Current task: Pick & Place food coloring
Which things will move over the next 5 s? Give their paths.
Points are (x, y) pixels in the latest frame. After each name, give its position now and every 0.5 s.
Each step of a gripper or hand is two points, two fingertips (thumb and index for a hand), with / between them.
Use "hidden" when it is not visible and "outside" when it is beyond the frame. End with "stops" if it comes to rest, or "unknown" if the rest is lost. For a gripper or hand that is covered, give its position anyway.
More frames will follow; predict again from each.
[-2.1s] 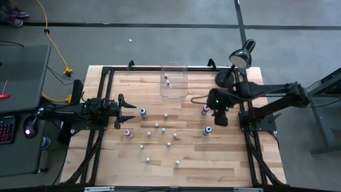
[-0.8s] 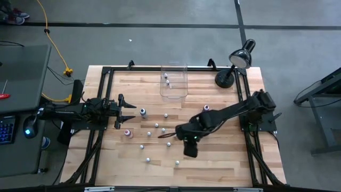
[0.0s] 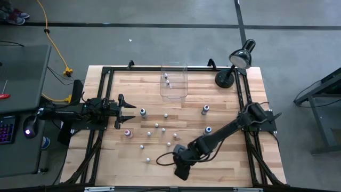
robot's right gripper: (181, 168)/(183, 163) (180, 164)/(179, 158) (179, 164)/(177, 158) (178, 165)/(177, 159) (178, 165)/(176, 160) (177, 165)/(176, 161) (177, 164)/(177, 162) (176, 165)/(175, 163) (175, 157)/(175, 155) (169, 119)/(169, 117) (168, 84)/(169, 82)

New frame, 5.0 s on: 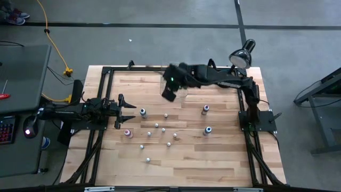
robot's right gripper: (168, 84)/(169, 82) (171, 73)/(172, 72) (174, 74)/(175, 73) (174, 77)/(174, 75) (173, 74)/(174, 73) (170, 75)/(171, 74) stops

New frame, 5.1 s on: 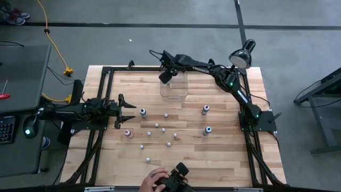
hand on the left: (164, 186)/(169, 177) (165, 190)/(171, 184) outside outside outside outside outside outside outside outside outside
robot's right gripper: (168, 75)/(171, 73) (168, 74)/(172, 71) (167, 81)/(169, 77) (174, 101)/(175, 96) (180, 117)/(181, 112) (183, 138)/(184, 132) (176, 137)/(176, 132) stops

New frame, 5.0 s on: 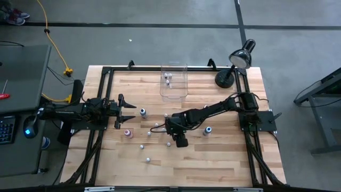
robot's right gripper: (175, 137)/(174, 133) (175, 137)/(174, 133) (175, 137)/(174, 133) (175, 137)/(174, 133) (175, 137)/(174, 133) (175, 136)/(174, 135) (169, 128)/(169, 126) (165, 104)/(165, 102) (171, 82)/(171, 81) (174, 74)/(175, 73) (174, 74)/(175, 73)

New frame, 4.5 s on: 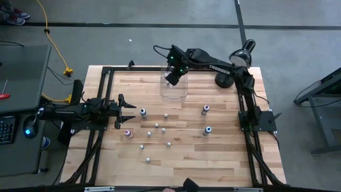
hand on the left: (170, 191)/(175, 190) (174, 188)/(179, 185) (174, 178)/(180, 175) (174, 171)/(180, 170) (174, 169)/(180, 169) (173, 169)/(178, 168) (172, 169)/(177, 169) (173, 170)/(178, 169) outside outside outside
robot's right gripper: (174, 74)/(175, 73) (174, 74)/(175, 73) (175, 76)/(176, 75) (174, 75)/(174, 74) (175, 75)/(176, 74) (175, 75)/(176, 74) (174, 76)/(175, 75) (172, 76)/(175, 74) (170, 69)/(173, 66) (165, 69)/(167, 64) (162, 98)/(162, 92)

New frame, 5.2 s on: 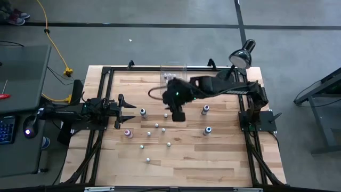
robot's right gripper: (166, 109)/(165, 102) (175, 123)/(174, 117) (175, 123)/(173, 118) (171, 121)/(170, 116) (168, 118)/(167, 113) (168, 116)/(166, 111) (167, 116)/(165, 112) (166, 118)/(165, 113) stops

